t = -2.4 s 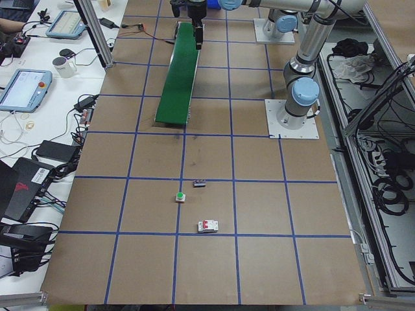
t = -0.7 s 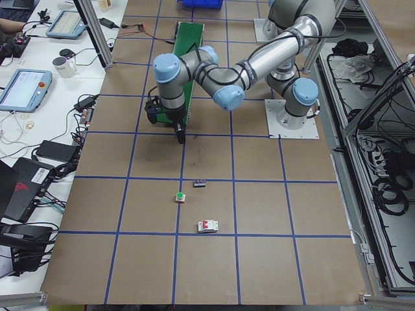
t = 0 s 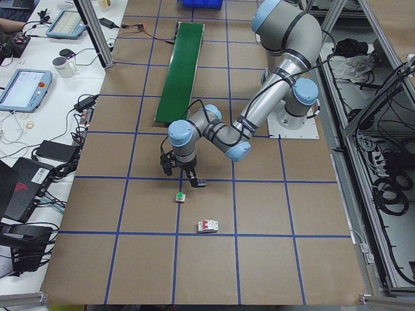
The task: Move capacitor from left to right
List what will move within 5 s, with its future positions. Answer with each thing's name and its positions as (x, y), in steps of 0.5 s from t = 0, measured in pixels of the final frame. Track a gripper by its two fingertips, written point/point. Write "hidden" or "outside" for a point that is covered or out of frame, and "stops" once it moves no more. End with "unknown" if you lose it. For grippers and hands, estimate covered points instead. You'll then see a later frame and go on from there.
dark cylindrical capacitor: (200, 183) (200, 183) (200, 183) (201, 182) (202, 181) (204, 180) (199, 161) (191, 138) (185, 118) (178, 104) (175, 101)
robot's left gripper: (194, 184)/(188, 167) (201, 187)/(195, 171) (202, 188)/(196, 172) (202, 189)/(198, 175) (201, 186)/(199, 179) (205, 183)/(204, 177) (203, 174)/(202, 168) (193, 147)/(192, 142) (186, 121)/(186, 116) (179, 107)/(180, 102) (171, 103)/(172, 98)
robot's right gripper: outside outside outside outside outside outside outside outside outside outside (198, 2)/outside

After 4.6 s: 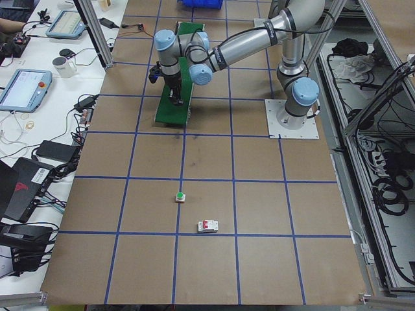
dark cylindrical capacitor: (177, 102) (174, 101) (171, 101) (170, 101) (171, 102) (173, 104) (173, 105) (175, 102) (177, 96) (179, 86) (180, 81)
robot's left gripper: (178, 105)/(179, 101) (170, 102)/(172, 98) (170, 103)/(171, 98) (171, 105)/(172, 100) (172, 106)/(173, 101) (174, 107)/(175, 102) (175, 108)/(176, 103) (174, 107)/(176, 98) (185, 91)/(185, 79) (189, 69)/(188, 57) (193, 50)/(192, 38)
robot's right gripper: outside (198, 3)/outside (194, 10)/(195, 1) (190, 11)/(190, 4) (187, 17)/(186, 12) (185, 24)/(184, 19) (182, 26)/(184, 21) (183, 26)/(184, 22) (183, 27)/(185, 22) (187, 30)/(189, 25) (189, 30)/(191, 26)

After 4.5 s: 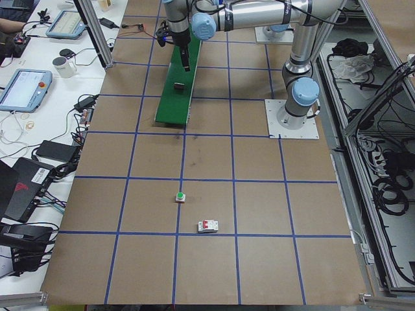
dark cylindrical capacitor: (179, 86) (180, 81) (181, 76) (182, 71) (183, 67) (184, 62) (185, 57) (186, 53) (187, 49) (187, 46) (188, 43)
robot's left gripper: (188, 71)/(188, 59) (193, 51)/(192, 39) (196, 44)/(194, 32) stops

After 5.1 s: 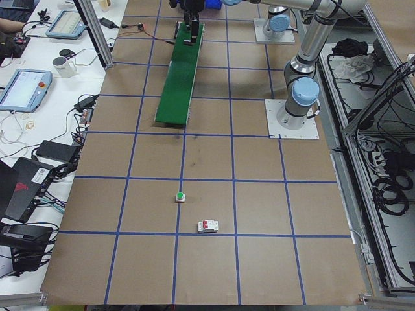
dark cylindrical capacitor: (188, 42) (189, 39) (190, 36) (190, 33) (190, 31) (191, 29) (191, 27) hidden hidden hidden hidden
robot's right gripper: (189, 31)/(191, 27) (190, 31)/(191, 27) (189, 31)/(191, 27) (189, 31)/(191, 27) (189, 31)/(191, 27) (190, 31)/(191, 27) (190, 31)/(191, 28) (191, 28)/(192, 26) (186, 15)/(186, 13) outside outside

